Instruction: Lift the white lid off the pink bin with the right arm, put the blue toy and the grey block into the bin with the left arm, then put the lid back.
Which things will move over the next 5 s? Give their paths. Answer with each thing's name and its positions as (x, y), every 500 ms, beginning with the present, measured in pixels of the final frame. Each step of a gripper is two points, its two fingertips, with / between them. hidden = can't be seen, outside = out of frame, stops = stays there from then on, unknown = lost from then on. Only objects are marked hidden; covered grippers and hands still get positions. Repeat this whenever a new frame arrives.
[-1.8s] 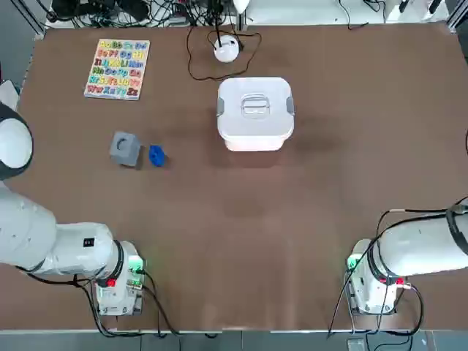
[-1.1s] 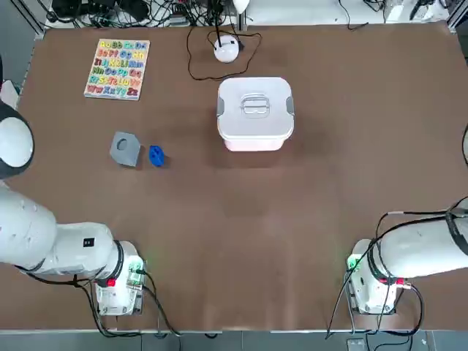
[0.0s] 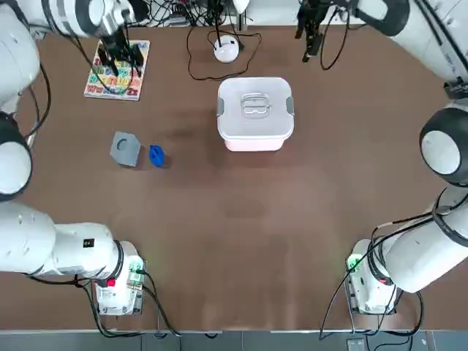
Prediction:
white lid: (255, 107) (255, 107) (255, 107) (255, 107) (255, 107) (256, 106) (262, 98) (282, 82) (313, 65) (332, 59) (332, 59)
blue toy: (156, 156) (156, 156) (156, 156) (156, 156) (156, 154) (153, 144) (148, 105) (167, 74) (211, 77) (239, 94) (244, 119)
left gripper: (116, 74)/(140, 75) (130, 112)/(152, 113) (140, 140)/(160, 141) (143, 150)/(162, 150) (146, 152)/(162, 152) (146, 142)/(160, 142) (141, 101)/(155, 101) (159, 70)/(174, 68) (204, 73)/(218, 71) (232, 91)/(246, 88) (222, 90)/(241, 84)
right gripper: (305, 61)/(298, 38) (283, 85)/(279, 66) (267, 103)/(265, 87) (261, 110)/(261, 96) (259, 109)/(259, 100) (259, 105)/(259, 101) (265, 95)/(265, 92) (286, 76)/(286, 72) (318, 58)/(318, 55) (337, 52)/(337, 48) (337, 52)/(337, 48)

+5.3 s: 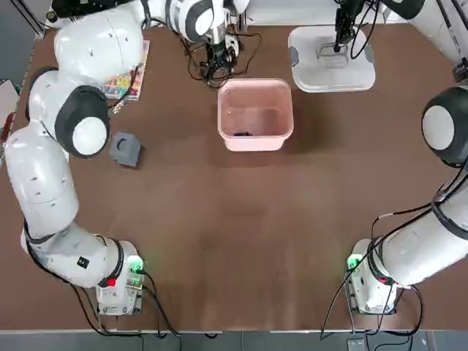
grey block: (125, 148) (125, 148) (125, 148) (125, 148) (125, 148) (125, 148) (125, 147) (140, 107) (160, 77) (197, 86) (235, 95)
left gripper: (207, 80)/(231, 73) (157, 70)/(184, 66) (124, 90)/(151, 87) (117, 121)/(140, 118) (120, 133)/(139, 130) (120, 137)/(137, 136) (121, 142)/(135, 141) (135, 100)/(150, 98) (154, 68)/(169, 66) (192, 77)/(207, 75) (231, 87)/(245, 85)

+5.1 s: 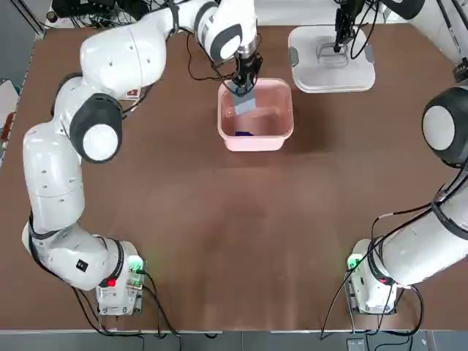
white lid: (332, 59) (332, 59) (316, 67) (300, 74) (283, 81) (269, 90) (261, 100) (259, 105) stops
grey block: (243, 97) (248, 112) (248, 112) (249, 112) (249, 113) hidden hidden hidden hidden hidden hidden
left gripper: (238, 88)/(252, 87) (241, 87)/(260, 82) outside outside outside outside outside outside outside outside outside
right gripper: (337, 52)/(337, 48) (337, 52)/(337, 48) (321, 60)/(321, 56) (304, 68)/(304, 64) (287, 75)/(287, 72) (272, 85)/(272, 82) (265, 96)/(265, 92) (262, 102)/(262, 98) stops

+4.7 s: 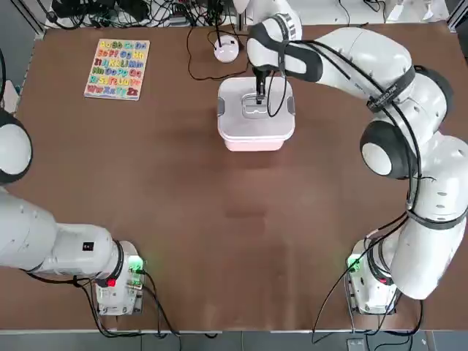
right gripper: (259, 104)/(259, 100) (260, 103)/(260, 99) (259, 103)/(259, 99) (259, 103)/(259, 99) (258, 103)/(258, 99) (259, 105)/(259, 98) (259, 106)/(259, 97) (273, 93)/(265, 77) (317, 65)/(297, 53) (378, 34)/(349, 30) (403, 25)/(373, 24)

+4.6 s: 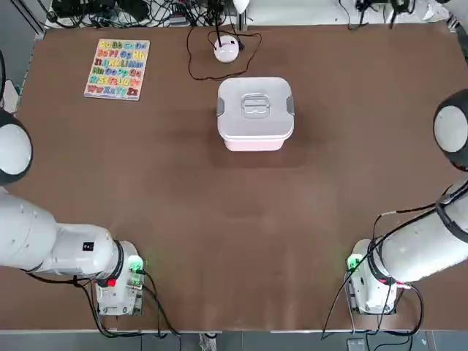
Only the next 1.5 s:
right gripper: (391, 28)/(361, 26) (407, 24)/(376, 24) (422, 21)/(391, 23) (437, 18)/(406, 21)

